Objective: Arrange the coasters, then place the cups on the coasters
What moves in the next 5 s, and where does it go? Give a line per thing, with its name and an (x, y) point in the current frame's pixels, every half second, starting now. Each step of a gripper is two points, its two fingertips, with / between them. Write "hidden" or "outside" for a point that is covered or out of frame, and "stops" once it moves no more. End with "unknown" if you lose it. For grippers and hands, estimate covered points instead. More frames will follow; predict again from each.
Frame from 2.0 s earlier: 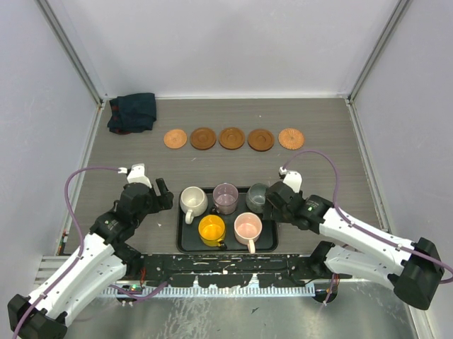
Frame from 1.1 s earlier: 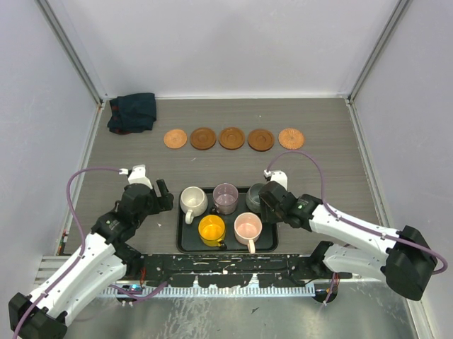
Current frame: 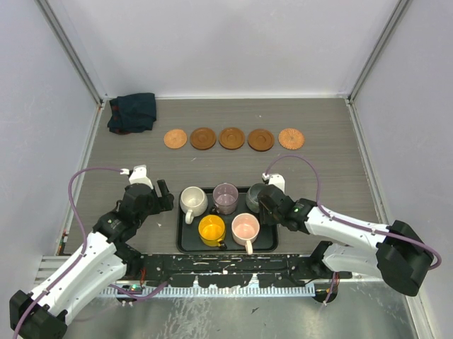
gray-green mug: (258, 198) (258, 198) (258, 198) (258, 198) (258, 197) (258, 197) (261, 187) (267, 166) (289, 130) (301, 121) (297, 122)
robot's left gripper: (152, 199)/(172, 196) (152, 199)/(172, 196) (151, 199)/(172, 196) (151, 200)/(172, 196) (151, 200)/(172, 196) (151, 200)/(172, 196) (151, 199)/(171, 195) (151, 198)/(172, 194) (153, 193)/(173, 189) (155, 184)/(176, 181) (153, 184)/(175, 179)
robot's right gripper: (261, 217)/(270, 215) (261, 216)/(269, 215) (261, 217)/(268, 216) (259, 215)/(269, 214) (261, 214)/(265, 213) (261, 214)/(265, 213) (267, 207)/(272, 205) (268, 183)/(272, 182) (287, 147)/(291, 146) (298, 137)/(303, 137) (293, 139)/(298, 139)

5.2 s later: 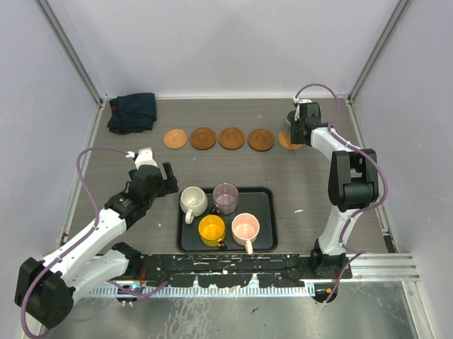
gray-green mug: (297, 123) (295, 130) stops
robot's left gripper: (153, 183)/(175, 179) (153, 184)/(175, 179) (153, 184)/(175, 179) (153, 184)/(175, 178) (153, 184)/(175, 179) (153, 184)/(175, 179) (154, 184)/(175, 179) (154, 185)/(175, 179) (155, 185)/(176, 181) (163, 189)/(184, 186) (170, 190)/(191, 191)
robot's right gripper: (293, 140)/(298, 140) (293, 145)/(297, 145) (293, 145)/(297, 145) (293, 147)/(297, 146) (293, 147)/(297, 147) (288, 146)/(296, 145) (287, 147)/(297, 146) (287, 149)/(304, 149) (291, 151)/(309, 153) (263, 181)/(279, 178) (243, 198)/(256, 194)

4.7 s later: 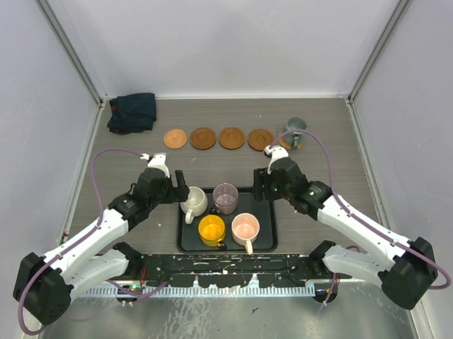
robot's left gripper: (167, 190)/(188, 189) (181, 187)/(201, 192) (198, 186)/(213, 194) (206, 190)/(214, 196) (210, 201)/(218, 207) (218, 210)/(225, 217) (228, 215)/(238, 226) (223, 200)/(237, 215) (192, 183)/(214, 196) (172, 183)/(195, 188) (173, 186)/(196, 190)
robot's right gripper: (252, 191)/(268, 188) (241, 200)/(254, 196) (243, 199)/(256, 195) (243, 198)/(256, 195) (244, 199)/(257, 196) (244, 200)/(257, 196) (246, 201)/(259, 198) (244, 202)/(260, 198) (229, 209)/(247, 202) (225, 213)/(243, 206) (231, 215)/(247, 209)

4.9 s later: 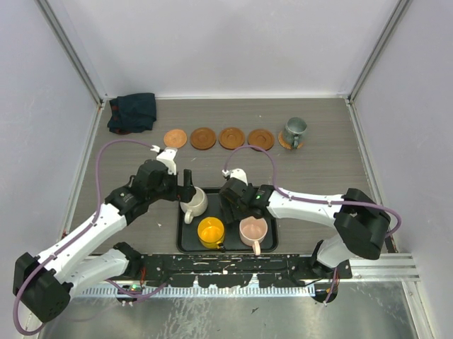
purple mug with black handle: (231, 200) (233, 198) (233, 198) (233, 198) (234, 195) (237, 183) (256, 150) (263, 135) stops
robot's left gripper: (173, 185)/(195, 190) (175, 186)/(197, 190) (174, 186)/(196, 190) (174, 186)/(196, 190) (174, 186)/(196, 190) (172, 185)/(194, 188) (170, 184)/(193, 187) (168, 184)/(191, 184) stops
robot's right gripper: (228, 216)/(245, 210) (235, 213)/(248, 209) (233, 213)/(245, 208) (238, 211)/(242, 210) (238, 211)/(242, 209) (241, 198)/(244, 196) (258, 171)/(261, 170) (264, 148)/(267, 147) (261, 140)/(265, 139) (260, 142)/(264, 142) (262, 144)/(266, 144)

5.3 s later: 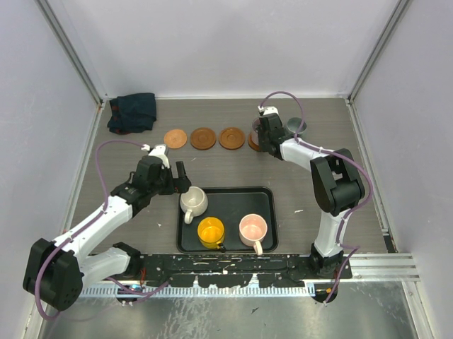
robot's left gripper: (167, 184)/(189, 182) (167, 184)/(189, 182) (167, 183)/(189, 182) (167, 183)/(189, 182) (167, 184)/(189, 182) (167, 184)/(188, 182) (169, 185)/(191, 185) (184, 192)/(205, 196) (191, 187)/(212, 193) (190, 187)/(212, 192) (188, 186)/(210, 190)
robot's right gripper: (262, 145)/(266, 144) (263, 145)/(266, 145) (262, 145)/(265, 145) (257, 144)/(266, 143) (255, 148)/(265, 147) (257, 148)/(270, 147) (258, 178)/(275, 177) (257, 213)/(271, 210) (254, 234)/(271, 227) (251, 251)/(267, 241) (252, 248)/(261, 244)

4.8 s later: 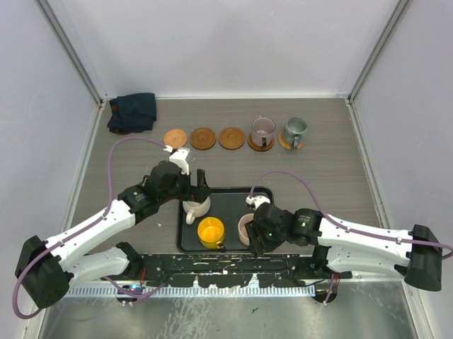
pink mug: (252, 231) (248, 224) (246, 218) (245, 213) (244, 210) (245, 207) (245, 201) (239, 173) (232, 146) (227, 132) (234, 126)
robot's left gripper: (188, 185)/(210, 190) (186, 186)/(208, 191) (184, 185)/(207, 190) (182, 185)/(205, 190) (179, 186)/(202, 191) (178, 186)/(201, 191) (174, 184)/(198, 188) (172, 184)/(196, 187) (162, 182)/(186, 182) (159, 186)/(183, 183) (158, 186)/(182, 184)
robot's right gripper: (251, 251)/(263, 244) (253, 243)/(261, 240) (248, 234)/(258, 230) (247, 230)/(256, 226) (246, 227)/(254, 224) (249, 224)/(253, 223) (249, 215)/(253, 214) (242, 193)/(246, 191) (232, 156)/(236, 155) (228, 143)/(231, 142) (233, 139)/(237, 138)

